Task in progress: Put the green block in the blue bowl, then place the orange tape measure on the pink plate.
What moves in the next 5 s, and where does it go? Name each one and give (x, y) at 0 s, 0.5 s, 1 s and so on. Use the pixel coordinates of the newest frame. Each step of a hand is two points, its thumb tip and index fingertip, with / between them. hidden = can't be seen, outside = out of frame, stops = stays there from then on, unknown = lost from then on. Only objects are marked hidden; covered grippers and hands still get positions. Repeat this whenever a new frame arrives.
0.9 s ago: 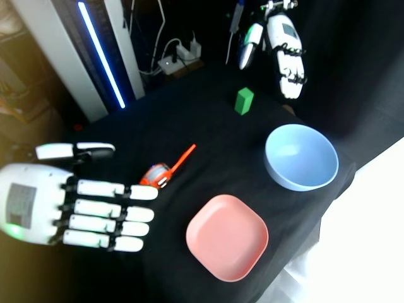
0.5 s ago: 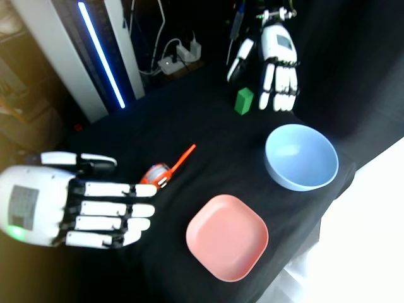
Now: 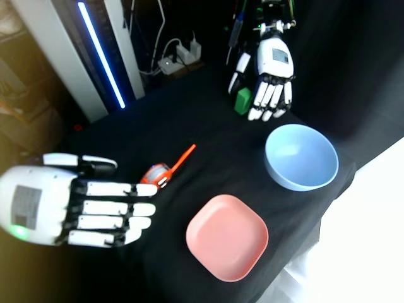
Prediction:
green block: (244, 101) (243, 100) (242, 105) (242, 106) (255, 101) (278, 114) (299, 149) (297, 163) stops
left robot hand: (116, 165)/(156, 189) (117, 166)/(156, 188) (118, 165)/(156, 188) (119, 167)/(156, 189) (119, 168)/(157, 190) (121, 168)/(158, 193) (123, 170)/(160, 195) (123, 167)/(160, 193) (132, 153)/(174, 172) (141, 153)/(180, 167) (145, 167)/(172, 173)
right robot hand: (230, 92)/(251, 119) (236, 91)/(246, 112) (238, 93)/(244, 109) (238, 94)/(244, 108) (248, 86)/(257, 99) (269, 97)/(283, 111) (286, 129)/(308, 149) (269, 121)/(305, 143) (244, 96)/(276, 115) (233, 87)/(261, 106) (230, 87)/(261, 106)

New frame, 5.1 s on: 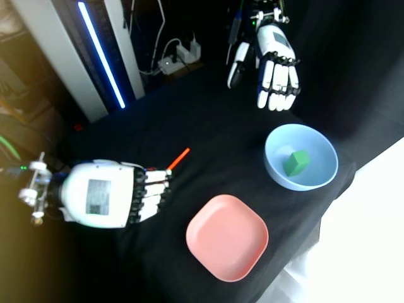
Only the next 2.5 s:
orange tape measure: (153, 179) (169, 193) (227, 220) (223, 240) (228, 240) (228, 240)
left robot hand: (145, 170)/(170, 174) (158, 172)/(190, 179) (229, 203)/(259, 218) (219, 205)/(271, 233) (198, 158)/(249, 203) (150, 126)/(156, 183)
right robot hand: (230, 87)/(261, 107) (229, 85)/(261, 105) (232, 85)/(263, 105) (227, 87)/(257, 109) (225, 78)/(257, 93) (222, 63)/(258, 69)

